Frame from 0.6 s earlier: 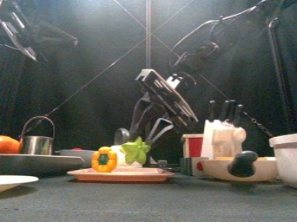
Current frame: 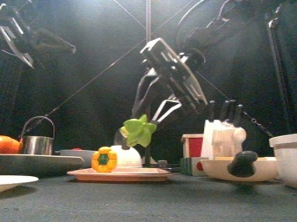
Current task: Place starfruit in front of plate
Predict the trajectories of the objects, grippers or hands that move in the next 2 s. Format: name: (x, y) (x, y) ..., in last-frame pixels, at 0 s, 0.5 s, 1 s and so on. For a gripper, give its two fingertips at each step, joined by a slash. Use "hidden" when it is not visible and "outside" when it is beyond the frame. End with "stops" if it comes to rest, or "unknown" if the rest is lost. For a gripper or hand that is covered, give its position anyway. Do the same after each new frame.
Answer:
green starfruit: (138, 131) (157, 127) (171, 126) (163, 126) (168, 133)
left gripper: (33, 68)/(75, 50) (27, 73)/(68, 49) stops
right gripper: (133, 125)/(149, 127) (147, 116)/(174, 121) (159, 116)/(183, 120) (150, 117)/(176, 120) (152, 124)/(183, 127)

